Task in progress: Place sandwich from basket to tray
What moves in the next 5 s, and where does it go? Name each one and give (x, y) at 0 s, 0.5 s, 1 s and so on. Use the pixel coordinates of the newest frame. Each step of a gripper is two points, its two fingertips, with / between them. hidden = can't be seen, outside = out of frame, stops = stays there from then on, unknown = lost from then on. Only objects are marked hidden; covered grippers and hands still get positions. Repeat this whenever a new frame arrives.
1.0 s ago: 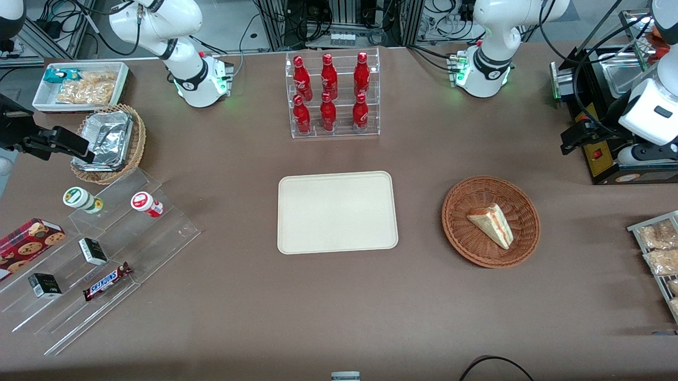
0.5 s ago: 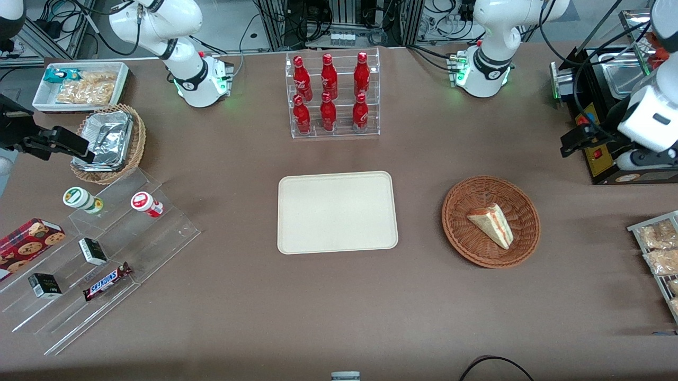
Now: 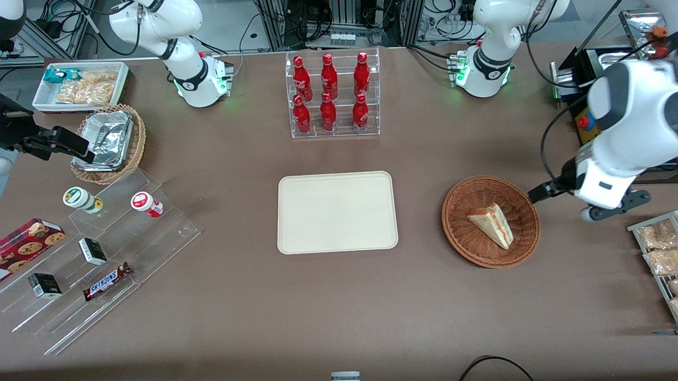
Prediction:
triangular wrapped sandwich: (493, 225) (493, 225) (493, 225) (495, 227) (487, 227) (434, 218) (399, 216) (364, 213) (337, 211) stops
gripper: (534, 199)/(566, 187) (498, 212)/(518, 191) (483, 220)/(502, 201) (484, 225)/(494, 214) (496, 219)/(499, 216) (415, 201)/(420, 199) (357, 194)/(361, 193) (340, 200)/(345, 200) (331, 200)/(345, 199) (348, 207)/(379, 197) (448, 197)/(477, 177)

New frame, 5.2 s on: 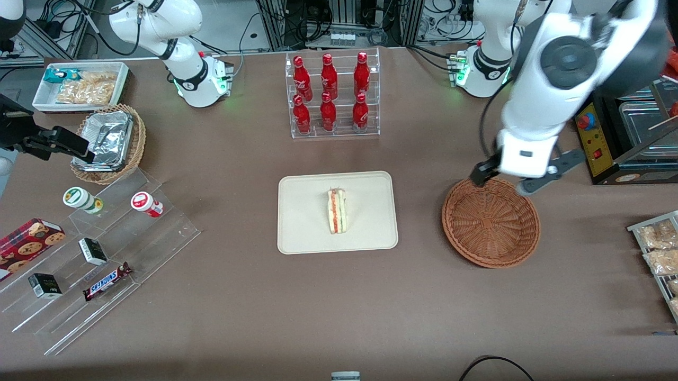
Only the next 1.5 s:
gripper: (483, 183)/(515, 163) (559, 147)/(599, 136) (571, 141)/(614, 138) (564, 143)/(610, 142)

